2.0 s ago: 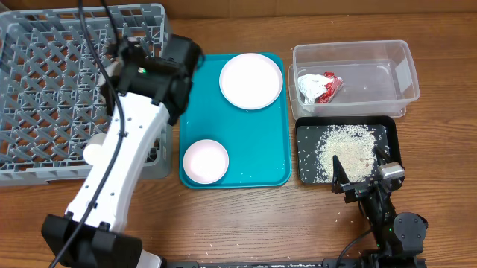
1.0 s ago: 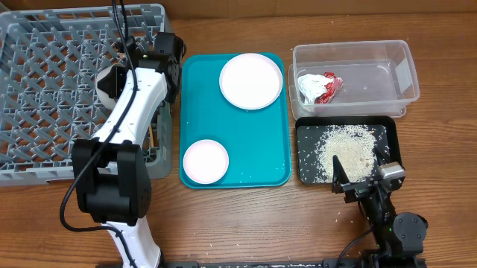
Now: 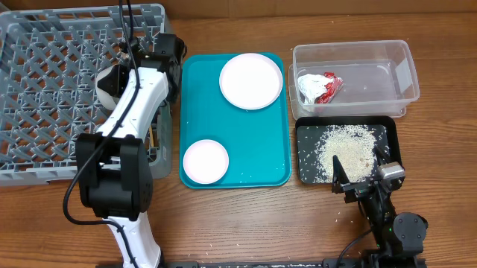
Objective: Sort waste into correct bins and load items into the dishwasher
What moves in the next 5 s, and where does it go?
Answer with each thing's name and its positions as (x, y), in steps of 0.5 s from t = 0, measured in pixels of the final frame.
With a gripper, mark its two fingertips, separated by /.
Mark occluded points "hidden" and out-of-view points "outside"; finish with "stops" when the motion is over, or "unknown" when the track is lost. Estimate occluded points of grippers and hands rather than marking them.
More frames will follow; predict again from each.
grey bowl: (111, 87) (130, 97) (142, 103) hidden (142, 103) (142, 103) (142, 103) (142, 103) (142, 103) hidden hidden
pink bowl: (206, 161) (206, 161) (206, 161) (206, 161) (206, 161) (214, 162) (219, 162) (216, 152) (165, 110) (101, 77) (95, 84)
robot's left gripper: (100, 86)/(100, 86) (120, 86)/(132, 92) (149, 93)/(186, 97) (180, 133)/(211, 133) (182, 162)/(202, 160) (187, 170)/(207, 168) (198, 167)/(214, 166) (203, 163)/(203, 163) (139, 100)/(139, 100) (78, 85)/(78, 85) (74, 89)/(74, 89)

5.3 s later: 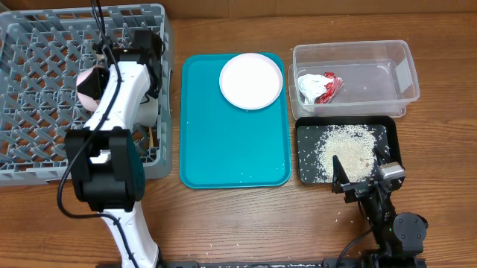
grey bowl: (144, 106) (144, 106) hidden hidden hidden (148, 98) (148, 98) hidden (148, 98) stops
pink bowl: (92, 89) (99, 90) (116, 95) (124, 98) (124, 98) (124, 98) (124, 98) hidden (124, 98) stops
pink plate: (251, 81) (251, 81) (251, 81) (251, 81) (254, 92) (244, 94) (174, 70) (73, 53) (57, 74) (77, 87) (84, 92)
robot's left gripper: (81, 91)/(81, 91) (90, 90)/(93, 90) (119, 95)/(141, 99) (194, 76)/(224, 74) (217, 91)/(235, 88) (222, 104)/(222, 104) (128, 78)/(128, 78) (46, 66)/(46, 66) (30, 80)/(30, 80) (52, 82)/(54, 82) (108, 67)/(128, 77)

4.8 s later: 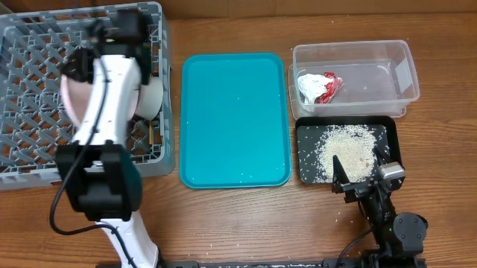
pink plate: (85, 94) (82, 88) (80, 83) stops
robot's left gripper: (68, 72)/(86, 77) (136, 80)/(157, 88) (188, 127)/(236, 149) (179, 83)/(234, 100) (159, 110)/(207, 132) (156, 146)/(199, 163) (165, 151)/(204, 165) (167, 156)/(205, 169) stops

